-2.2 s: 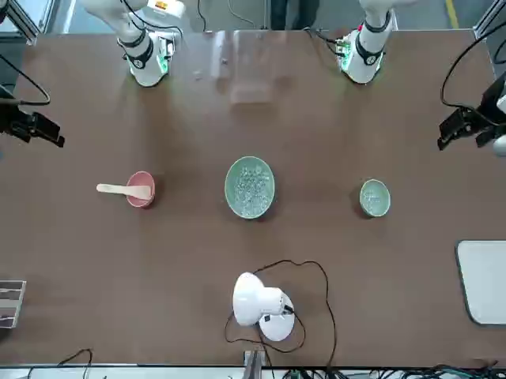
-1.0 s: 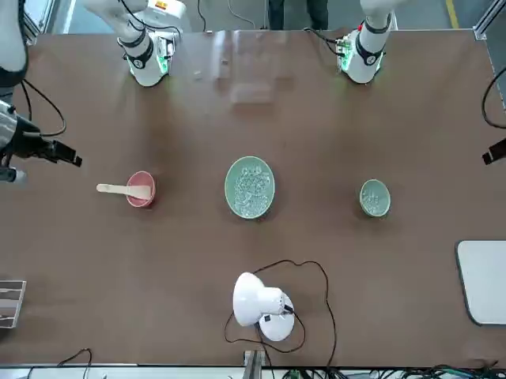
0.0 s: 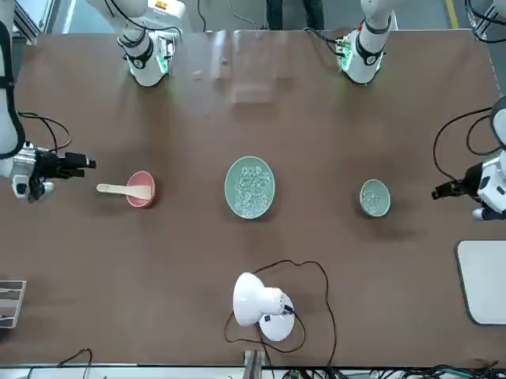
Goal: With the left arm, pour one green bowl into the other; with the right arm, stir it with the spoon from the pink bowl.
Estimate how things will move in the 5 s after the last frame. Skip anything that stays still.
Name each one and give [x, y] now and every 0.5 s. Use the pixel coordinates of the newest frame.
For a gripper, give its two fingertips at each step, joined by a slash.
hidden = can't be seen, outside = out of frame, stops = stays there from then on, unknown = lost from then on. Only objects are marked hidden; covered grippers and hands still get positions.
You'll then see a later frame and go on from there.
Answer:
small green bowl: [375, 198] [375, 198] [375, 198] [375, 198] [379, 199] [388, 202] [382, 207] [357, 201] [334, 196] [316, 196] [297, 196]
left gripper: [95, 167]/[96, 162] [99, 177]/[100, 170] [98, 186]/[100, 177] [101, 187]/[104, 178] [105, 188]/[108, 180] stops
right gripper: [434, 199]/[432, 193] [404, 199]/[403, 193] [385, 202]/[387, 194] [384, 203]/[388, 196] [387, 204]/[390, 197] [396, 205]/[399, 199] [391, 205]/[394, 200] [362, 197]/[366, 192] [336, 189]/[341, 185] [317, 186]/[323, 182] [299, 182]/[305, 179]

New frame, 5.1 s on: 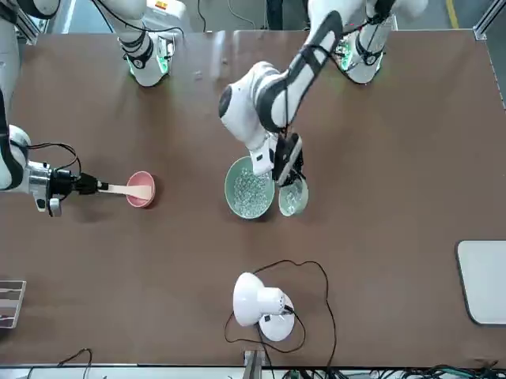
small green bowl: [293, 196] [288, 191] [282, 185] [278, 181] [275, 178] [275, 174] [276, 170] [280, 169] [299, 184] [333, 199] [373, 204]
flat wooden spoon: [126, 190] [126, 190] [125, 189] [121, 189] [115, 189] [120, 186] [124, 184] [130, 182] [145, 180] [190, 176] [224, 168]
left gripper: [107, 189]/[108, 184] [107, 189]/[108, 184] [105, 189]/[107, 183] [100, 189]/[101, 183] [92, 189]/[93, 182] [96, 186]/[98, 180] [101, 184]/[102, 177] [108, 181]/[109, 175] [124, 180]/[126, 173] [175, 172]/[178, 166] [216, 159]/[219, 155]
right gripper: [295, 182]/[301, 178] [289, 176]/[296, 173] [282, 170]/[290, 167] [278, 165]/[286, 163] [275, 161]/[283, 160] [275, 157]/[282, 155] [275, 152]/[282, 151] [278, 151]/[285, 150] [297, 166]/[304, 163] [336, 188]/[343, 184] [374, 199]/[378, 193]

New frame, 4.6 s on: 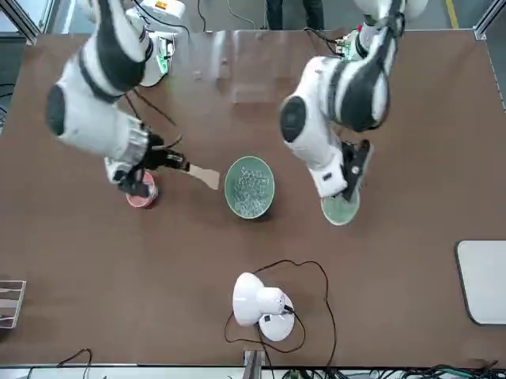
small green bowl: [340, 202] [381, 205] [403, 215] [409, 225] [397, 226] [394, 223] stops
flat wooden spoon: [200, 174] [230, 166] [237, 171] [242, 176] [243, 179] [247, 179] [252, 181] [247, 187] stops
left gripper: [187, 171]/[190, 164] [223, 156]/[226, 152] [232, 161]/[236, 158] [240, 167]/[243, 164] [242, 171]/[245, 168] [246, 170]/[249, 167] [250, 171]/[254, 168] [244, 179]/[248, 176] stops
right gripper: [345, 193]/[352, 189] [381, 201]/[385, 194] [410, 211]/[414, 206] [419, 221]/[423, 216] [407, 224]/[410, 218] [403, 222]/[406, 216] [404, 223]/[409, 219] [421, 225]/[432, 231] [442, 212]/[453, 218] [453, 189]/[459, 189] [449, 165]/[446, 157]

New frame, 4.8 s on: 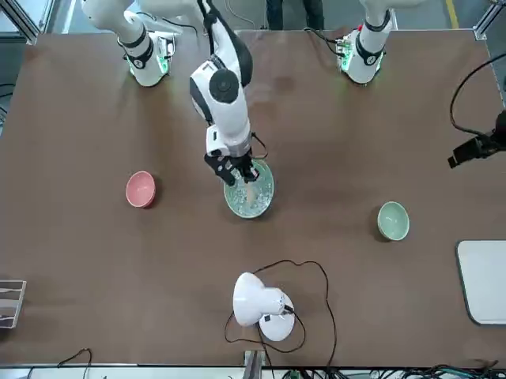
flat wooden spoon: [249, 189] [247, 181] [245, 174] [236, 172] [210, 183] [178, 185] [153, 181] [137, 178] [124, 178] [122, 178] [120, 179]
left gripper: [246, 182]/[250, 179] [243, 175]/[248, 172] [241, 168]/[246, 165] [230, 167]/[235, 163] [201, 177]/[205, 171] [164, 181]/[167, 174] [136, 178]/[139, 171] [120, 176]/[122, 169] [104, 175]/[106, 168] [101, 175]/[103, 169] [99, 175]/[101, 170]
right gripper: [451, 167]/[449, 159] [444, 161]/[442, 153] [437, 154]/[435, 146] [426, 148]/[424, 140] [425, 149]/[423, 140] [428, 150]/[426, 141] [434, 150]/[431, 142] [439, 151]/[437, 142] [444, 152]/[441, 143] [449, 152]/[446, 144] [454, 153]/[451, 144]

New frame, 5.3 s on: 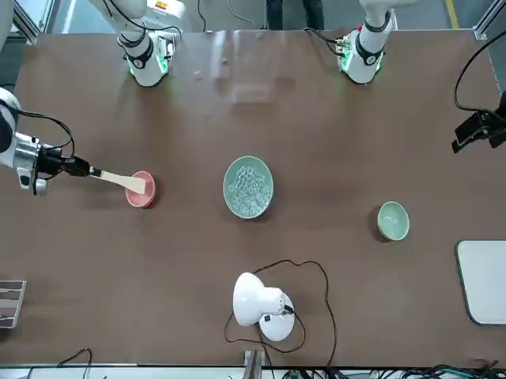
flat wooden spoon: [120, 180] [123, 181] [127, 184] [127, 185] [126, 187] stops
left gripper: [100, 176]/[102, 171] [101, 177]/[104, 171] [107, 180]/[108, 174] [107, 180]/[108, 174] [106, 181]/[108, 175] [104, 184]/[108, 176] [103, 186]/[108, 178] [101, 189]/[106, 181] [98, 192]/[102, 183] [90, 197]/[96, 187] [84, 201]/[86, 193]

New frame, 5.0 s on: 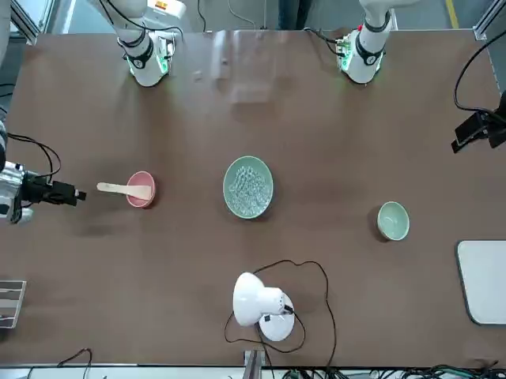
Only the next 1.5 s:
left gripper: [84, 201]/[86, 193] [77, 202]/[80, 196] [76, 182]/[78, 175] [74, 163]/[76, 155]

